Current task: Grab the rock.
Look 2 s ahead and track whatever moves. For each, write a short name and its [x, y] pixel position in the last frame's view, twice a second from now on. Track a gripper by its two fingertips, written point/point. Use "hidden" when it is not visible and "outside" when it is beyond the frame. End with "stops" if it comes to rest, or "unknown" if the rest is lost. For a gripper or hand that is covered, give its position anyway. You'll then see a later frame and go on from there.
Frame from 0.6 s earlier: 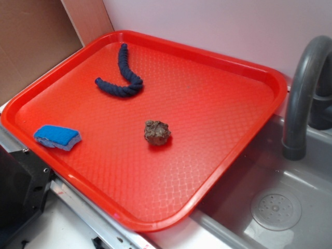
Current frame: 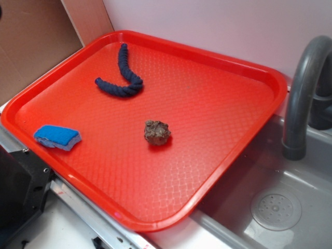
robot's right gripper: outside [62, 24]/[54, 63] [147, 76]/[123, 112] [162, 112]/[137, 142] [180, 129]/[159, 161]

